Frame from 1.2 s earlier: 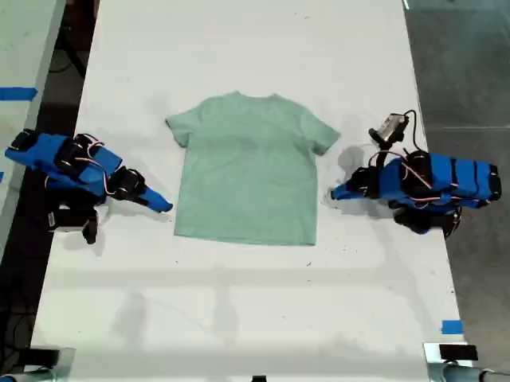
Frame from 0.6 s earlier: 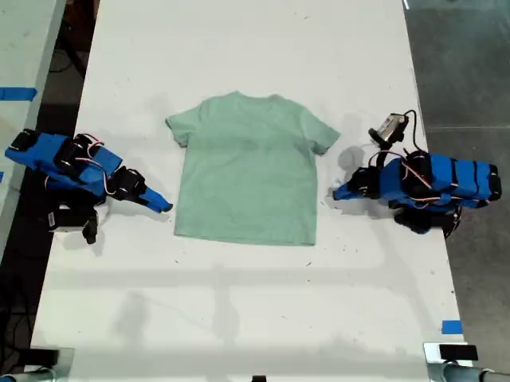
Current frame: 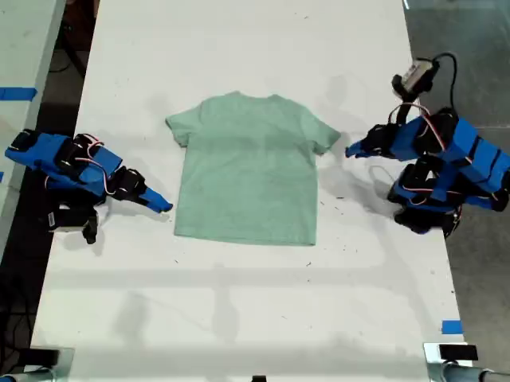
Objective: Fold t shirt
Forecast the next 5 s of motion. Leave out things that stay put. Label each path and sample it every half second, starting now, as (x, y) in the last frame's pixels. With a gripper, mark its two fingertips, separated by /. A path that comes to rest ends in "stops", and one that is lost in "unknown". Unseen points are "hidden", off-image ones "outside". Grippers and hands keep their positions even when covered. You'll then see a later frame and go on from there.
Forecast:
robot's right gripper: (352, 156)/(347, 154) (346, 124)/(330, 120) (343, 130)/(339, 129) (319, 110)/(318, 109) (272, 147)/(261, 147) (307, 129)/(297, 128) (344, 192)/(343, 192) stops

